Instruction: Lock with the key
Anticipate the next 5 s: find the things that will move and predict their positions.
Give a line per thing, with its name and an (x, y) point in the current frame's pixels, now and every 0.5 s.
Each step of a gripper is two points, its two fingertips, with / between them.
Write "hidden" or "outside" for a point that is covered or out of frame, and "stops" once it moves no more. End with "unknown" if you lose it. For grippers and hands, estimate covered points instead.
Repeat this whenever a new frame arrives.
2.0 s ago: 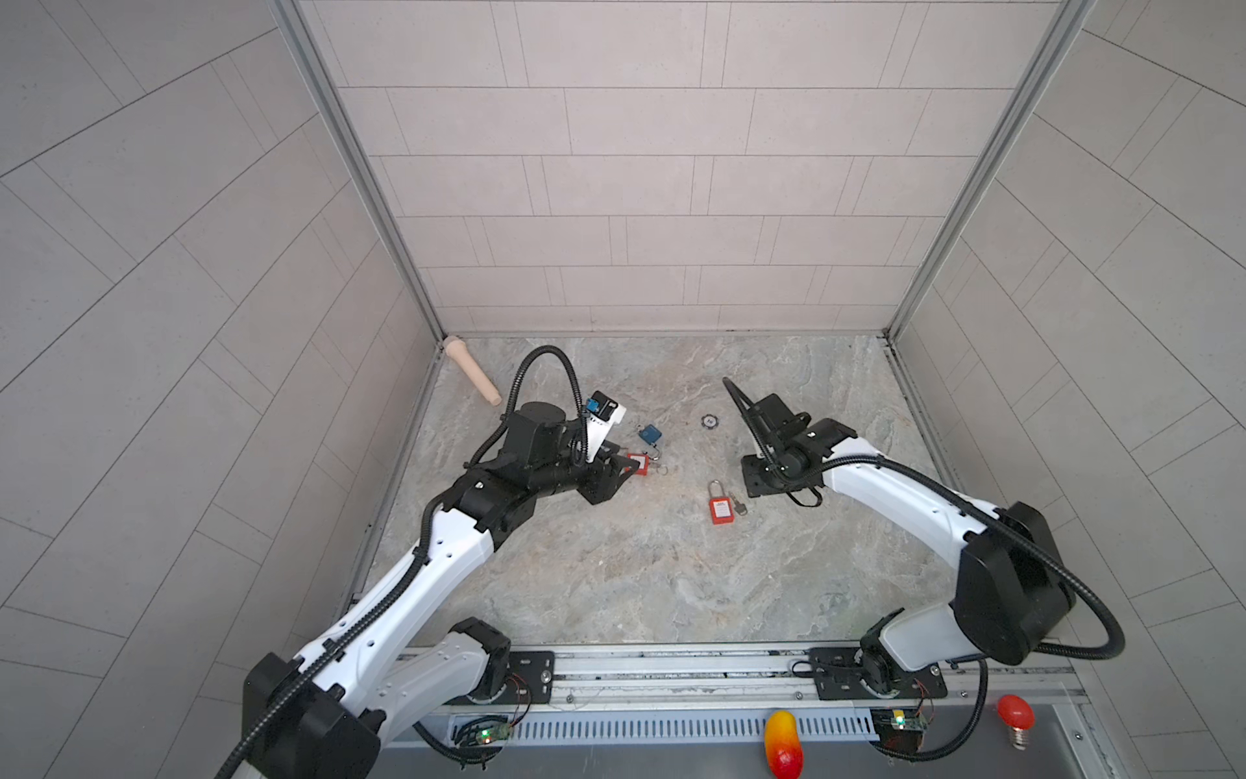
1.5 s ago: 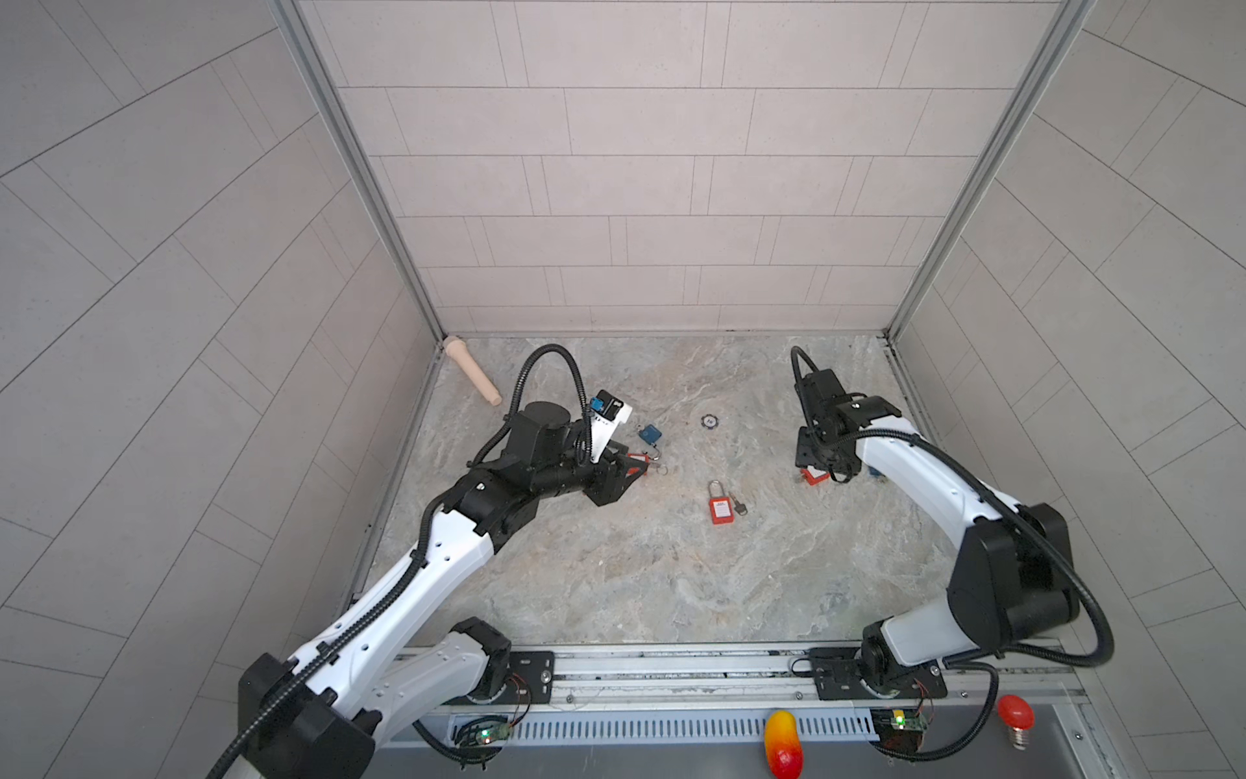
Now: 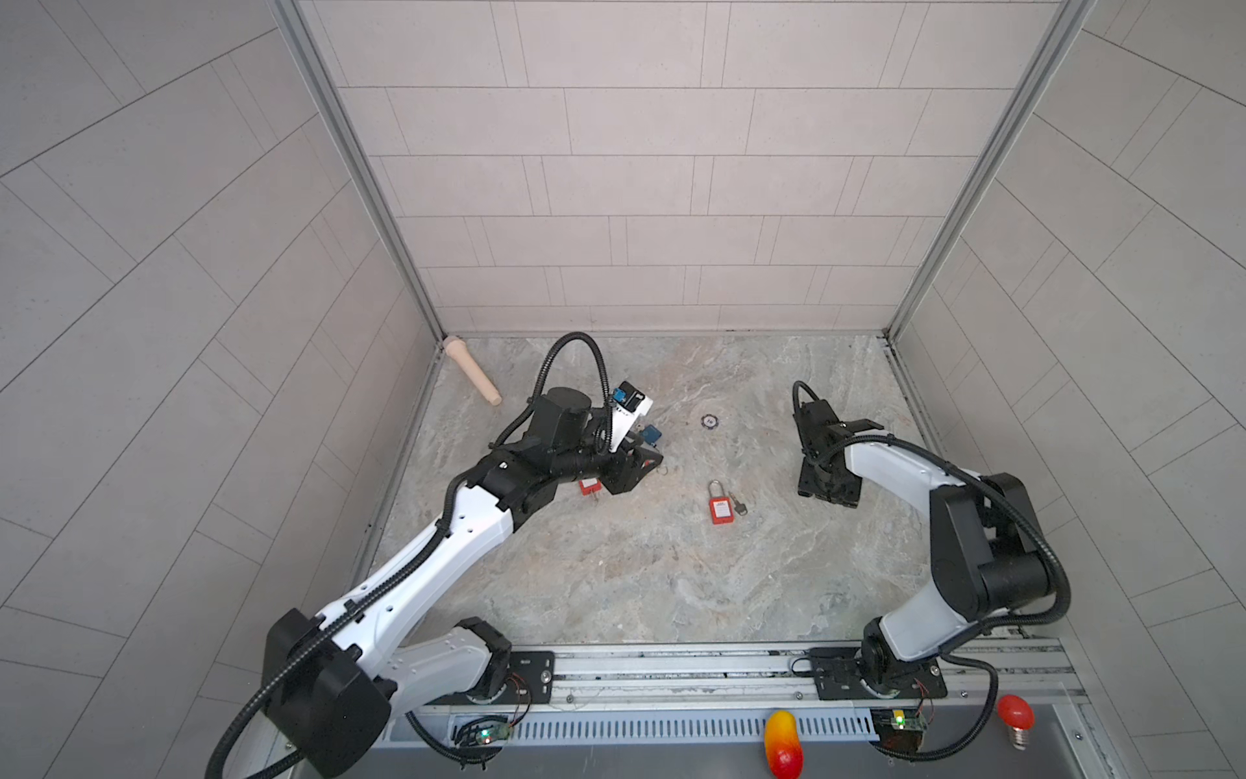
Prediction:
red padlock: hidden hidden hidden (813, 480) (797, 473) (759, 458) (743, 493) (734, 506) stops
left gripper: (662, 460)/(646, 442) (665, 461)/(648, 444) (670, 464)/(654, 446) (676, 467)/(660, 450) (674, 466)/(659, 449) (672, 462)/(658, 446) (691, 484)/(679, 454) (707, 497)/(701, 471) (707, 502)/(702, 482) (707, 501)/(704, 490) (709, 500)/(707, 496)
right gripper: (800, 493)/(825, 495) (792, 485)/(816, 488) (795, 478)/(818, 485) (801, 477)/(823, 484) (789, 475)/(806, 475) (755, 469)/(767, 456) (744, 513)/(756, 495) (736, 528)/(748, 506) stops

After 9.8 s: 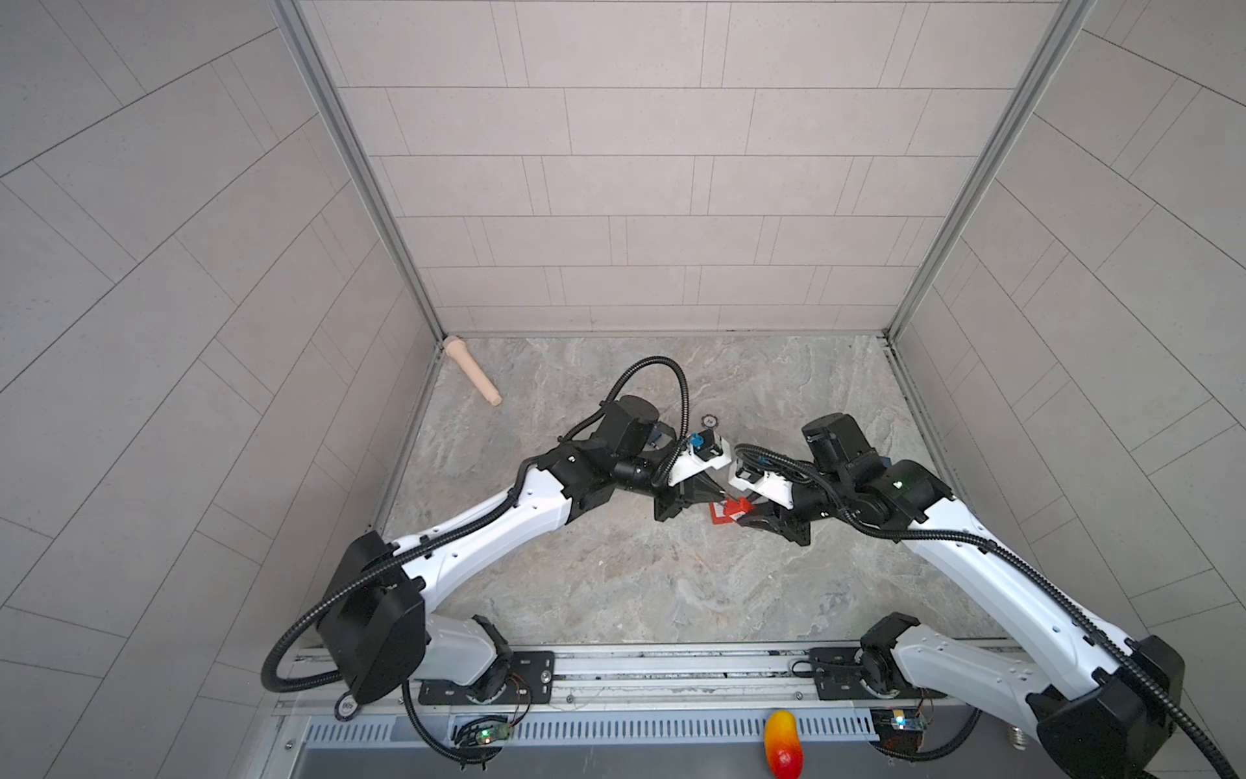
red padlock: (734, 504) (734, 504) (737, 499) (737, 500) (735, 504) (733, 509) (734, 513) (736, 517) (741, 518) (733, 504) (706, 487)
left gripper: (726, 499)/(724, 493) (726, 497)/(724, 493) (721, 491)/(719, 486) (720, 491)/(718, 487) (718, 497)/(716, 492) (717, 502)/(715, 497) (719, 507)/(717, 501) (723, 510)/(721, 504) (725, 509)/(723, 504) (715, 496)/(713, 490) (691, 479)/(689, 474)
right gripper: (736, 520)/(748, 502) (734, 520)/(749, 502) (748, 521)/(761, 498) (751, 524)/(765, 500) (751, 529)/(765, 502) (750, 534)/(765, 505) (751, 540)/(765, 511) (752, 544)/(766, 516) (752, 540)/(767, 521) (759, 538)/(766, 529) (766, 530)/(771, 523)

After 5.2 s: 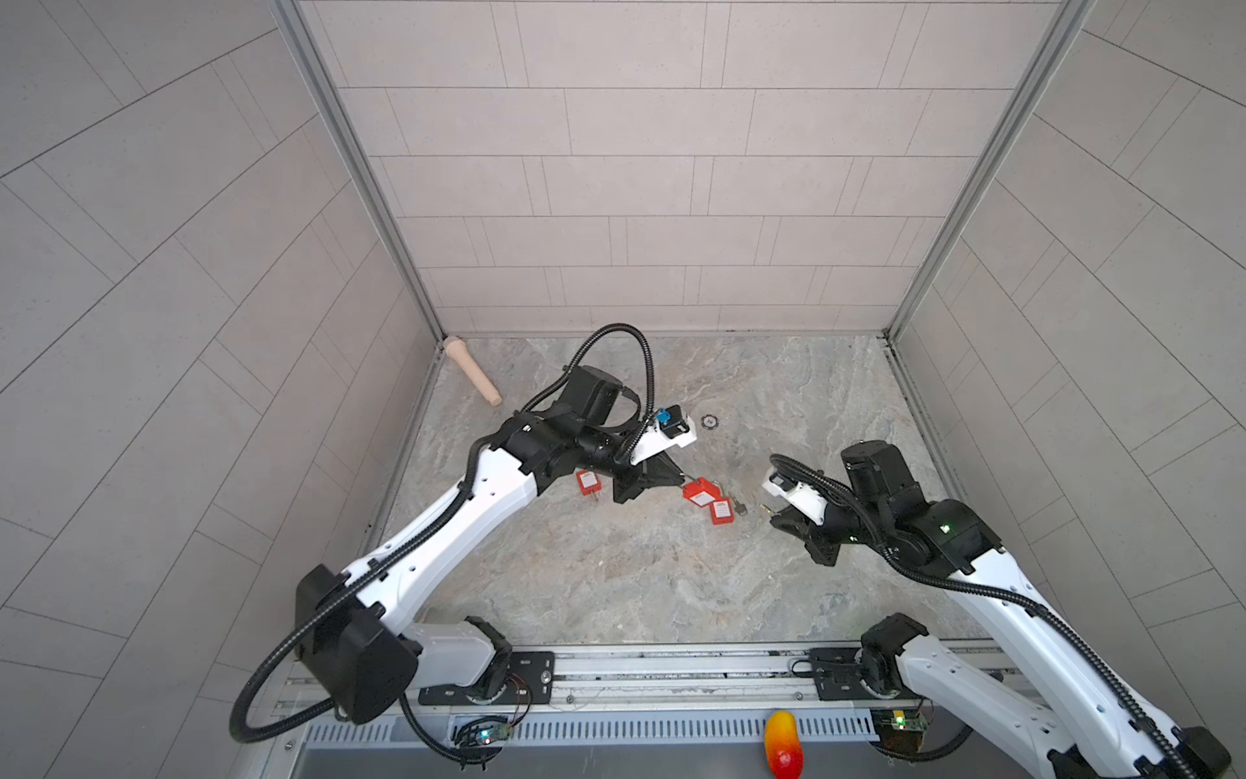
red padlock: (699, 491) (673, 522) stops
small key: (771, 512) hidden hidden hidden hidden hidden hidden (695, 518) stops
left gripper: (685, 481)/(683, 477) (666, 508)/(670, 506) (675, 500)/(681, 497) (679, 495)/(689, 491) (624, 465)/(632, 455) (612, 469)/(616, 459) (612, 471)/(615, 462) (613, 471)/(615, 462) (621, 459)/(612, 446) (629, 450)/(611, 434) (631, 448)/(613, 432)
right gripper: (771, 522)/(777, 516) (773, 505)/(780, 501) (767, 510)/(773, 504) (748, 518)/(753, 512) (697, 523)/(703, 519) (678, 521)/(685, 517) (678, 513)/(689, 516) (681, 504)/(697, 516) (760, 482)/(768, 472) (835, 464)/(837, 432) (847, 452)/(855, 428)

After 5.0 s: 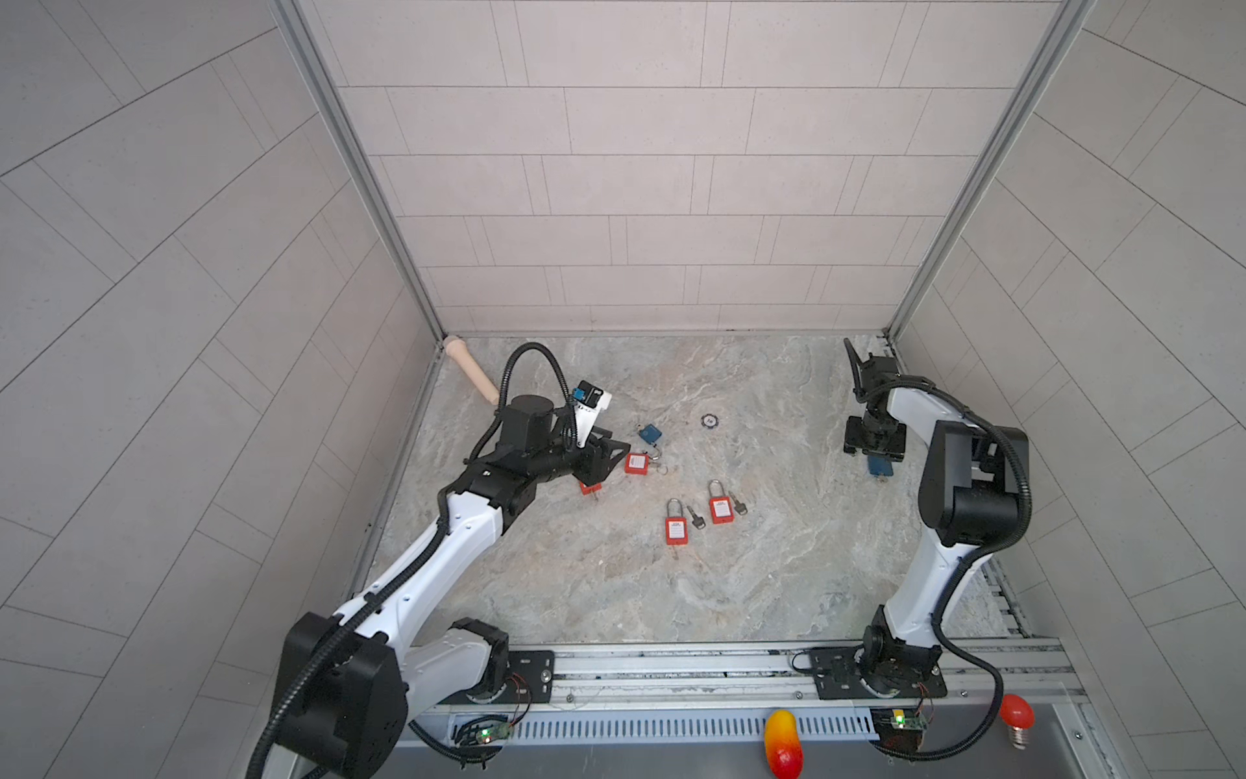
blue padlock: (876, 464) (878, 464) (879, 465) (875, 470) (862, 481) (840, 494) stops
right gripper: (847, 452)/(855, 428) (845, 450)/(853, 428) (863, 450)/(871, 428) (869, 455)/(880, 442) (856, 468)/(875, 475) (831, 465)/(850, 470) (824, 482)/(831, 463) (823, 488)/(828, 463) (822, 490)/(829, 466) stops

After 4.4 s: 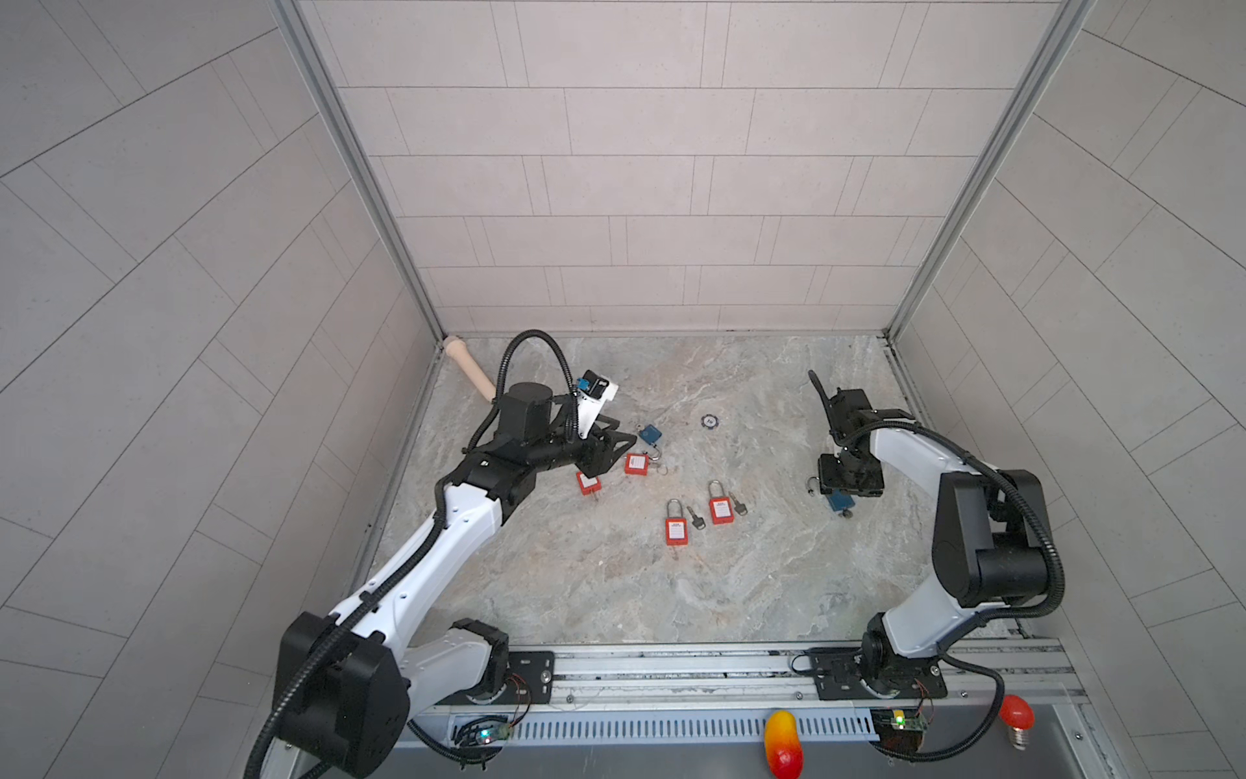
blue padlock: (835, 497) (835, 497) (835, 497) (829, 495) (800, 484) (771, 474) (745, 488) (735, 499) (732, 499) (729, 502) (737, 492)
left gripper: (637, 438)/(619, 423) (637, 439)/(620, 423) (638, 440)/(620, 424) (643, 442)/(626, 426) (666, 451)/(651, 433) (688, 460)/(675, 439) (705, 478)/(694, 452) (714, 495)/(708, 473) (718, 498)/(713, 487) (718, 495)/(715, 487) (725, 486)/(723, 480)
right gripper: (822, 491)/(829, 467) (823, 495)/(831, 473) (824, 499)/(832, 479) (820, 501)/(828, 482) (793, 495)/(803, 477) (766, 489)/(777, 471) (744, 505)/(756, 486) (737, 516)/(749, 497) (734, 518)/(748, 496) (741, 519)/(760, 493) (746, 516)/(767, 486)

